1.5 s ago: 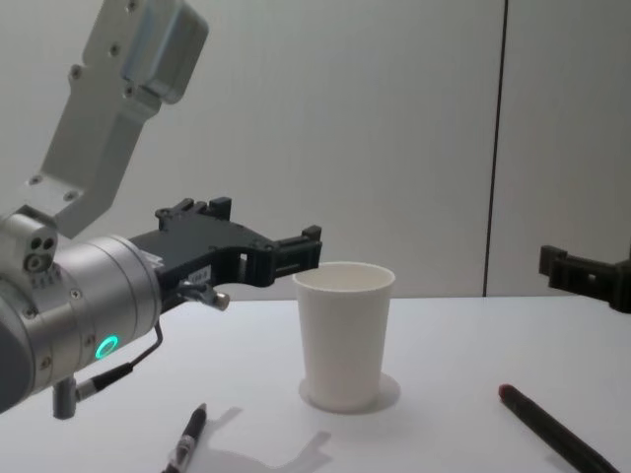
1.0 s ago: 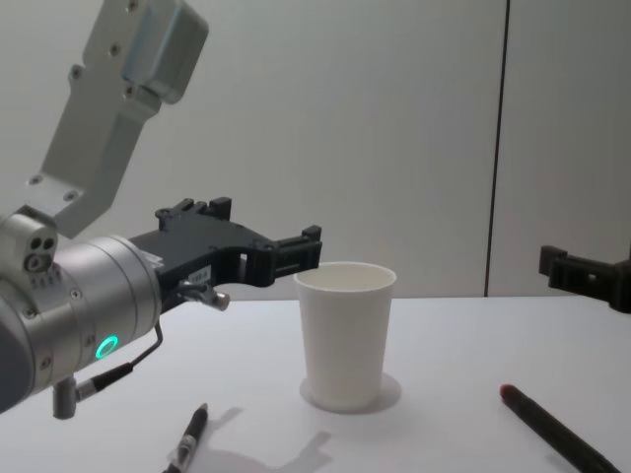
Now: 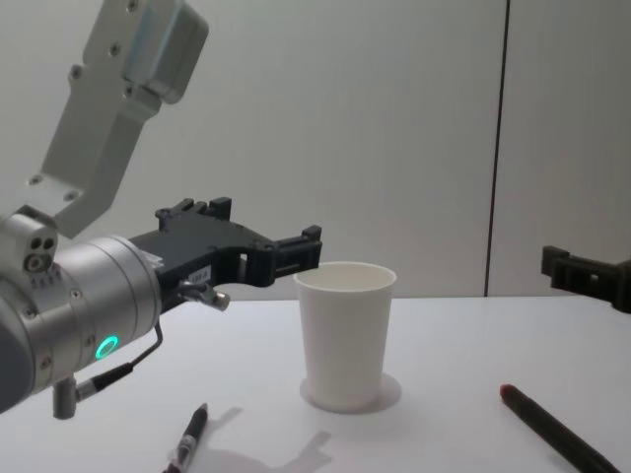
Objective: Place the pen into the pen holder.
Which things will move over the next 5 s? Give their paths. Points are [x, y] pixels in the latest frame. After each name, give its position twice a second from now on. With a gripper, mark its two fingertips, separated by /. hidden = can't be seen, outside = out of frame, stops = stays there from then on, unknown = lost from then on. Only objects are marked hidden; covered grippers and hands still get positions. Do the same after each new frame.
black marker with red ends: [562, 438] [562, 438] [562, 438] [562, 438] [562, 438] [562, 438] [562, 438] [562, 438] [560, 439] [558, 400] [556, 340]
right gripper: [548, 258]/[629, 253] [541, 280]/[625, 277] [534, 303]/[618, 300] [525, 326]/[609, 325] [505, 355]/[586, 350] [484, 375]/[559, 367] [478, 392]/[546, 381] [496, 399]/[523, 391] [500, 397]/[519, 390] [498, 351]/[516, 343] [499, 290]/[518, 283]

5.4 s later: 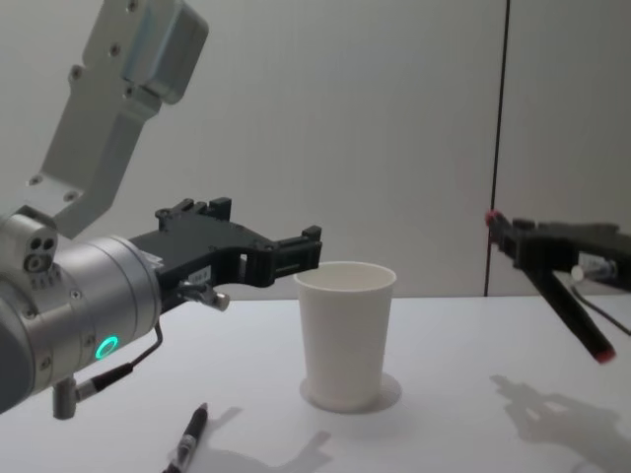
black marker with red ends: [548, 287] [505, 225] [464, 181] [425, 163] [403, 161] [388, 164] [379, 173] [371, 182] [364, 185] [386, 270] [386, 269]
right gripper: [494, 233]/[517, 226] [457, 169]/[480, 160] [421, 125]/[444, 114] [387, 109]/[409, 97] [369, 107]/[388, 96] [355, 110]/[373, 100] [345, 119]/[362, 110] [336, 129]/[352, 119] [327, 132]/[344, 123] [319, 119]/[345, 119] [317, 111]/[356, 115]

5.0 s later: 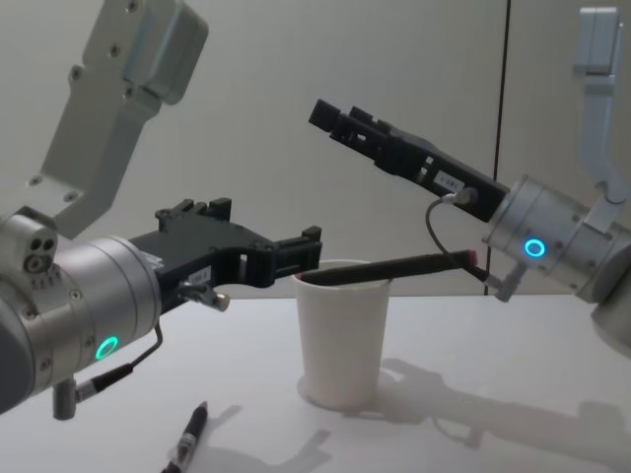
black marker with red ends: [386, 269] [387, 268] [387, 269] [360, 308] [354, 317] stops
left gripper: [223, 205]/[314, 234] [223, 205]/[314, 234] [223, 205]/[314, 234] [223, 205]/[314, 234] [223, 205]/[314, 234] [223, 205]/[314, 234] [223, 205]/[314, 234] [221, 208]/[311, 237] [219, 212]/[309, 240] [205, 225]/[294, 252] [173, 254]/[261, 278]
right gripper: [317, 111]/[356, 115] [323, 104]/[363, 107] [345, 100]/[389, 93] [367, 93]/[424, 81] [384, 67]/[459, 51] [425, 47]/[519, 31] [503, 67]/[608, 57] [543, 89]/[617, 80] [584, 111]/[626, 103] [610, 125]/[629, 117] [613, 127]/[629, 119]

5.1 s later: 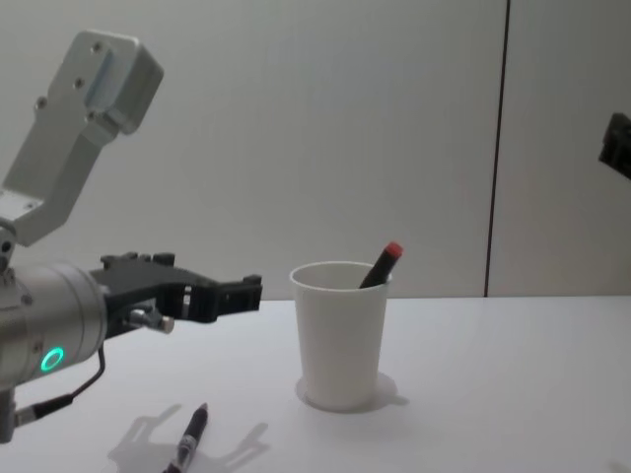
black and clear ballpoint pen: [180, 457] [180, 457] [180, 457] [180, 457] [180, 457] [180, 457] [177, 458] [176, 459] [174, 441] [164, 363] [168, 276]
left gripper: [167, 260]/[254, 283] [144, 320]/[234, 341] [133, 385]/[217, 402] [127, 416]/[212, 436] [127, 439]/[211, 462] [138, 456]/[203, 471] [155, 467]/[186, 471] [161, 466]/[178, 471] [158, 447]/[178, 452] [141, 371]/[169, 376] [143, 288]/[169, 291]

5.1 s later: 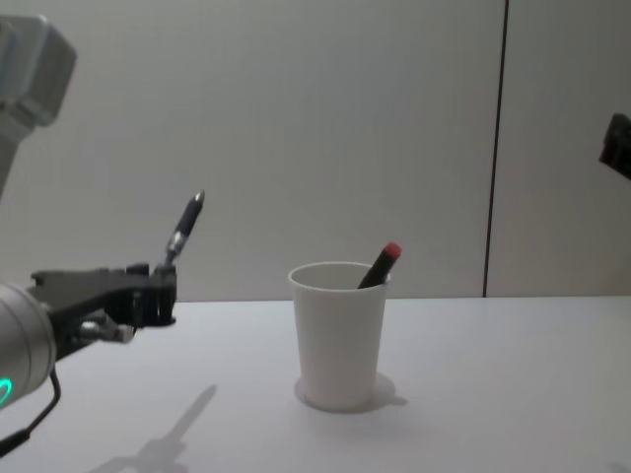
black and clear ballpoint pen: [169, 259] [195, 169] [231, 142] [268, 114] [278, 107] [279, 106] [296, 105] [321, 110] [329, 114] stops
left gripper: [143, 271]/[170, 274] [167, 193]/[192, 196] [203, 164]/[228, 170] [240, 136]/[263, 144] [250, 127]/[272, 137] [251, 124]/[273, 135] [267, 122]/[288, 135] [288, 127]/[309, 143] [296, 130]/[316, 147] stops
right gripper: [613, 127]/[629, 119] [604, 126]/[629, 120] [567, 117]/[624, 117] [529, 107]/[616, 114] [509, 99]/[609, 109] [502, 95]/[601, 106] [495, 94]/[594, 105] [486, 93]/[585, 105] [467, 86]/[560, 105] [433, 73]/[514, 108] [391, 54]/[454, 101]

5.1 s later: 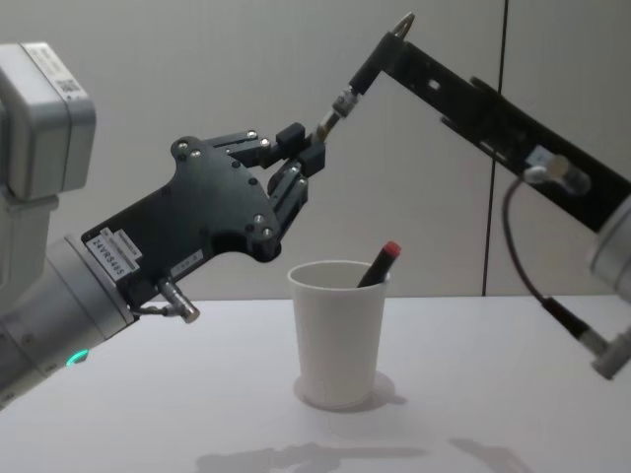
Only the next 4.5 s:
black and clear ballpoint pen: [333, 115] [333, 115] [333, 115] [333, 115] [333, 114] [335, 111] [338, 104] [342, 95] [364, 95] [396, 93]
left gripper: [300, 132]/[319, 149] [300, 132]/[319, 149] [300, 132]/[319, 150] [300, 131]/[319, 149] [300, 130]/[319, 148] [297, 126]/[326, 152] [285, 115]/[343, 167] [274, 106]/[353, 179] stops
right gripper: [383, 49]/[442, 99] [367, 48]/[419, 90] [351, 47]/[396, 81] [344, 47]/[380, 74] [348, 48]/[374, 68] [352, 47]/[372, 63] [354, 40]/[375, 56] [358, 31]/[379, 48] [374, 29]/[398, 42] [394, 39]/[423, 45]

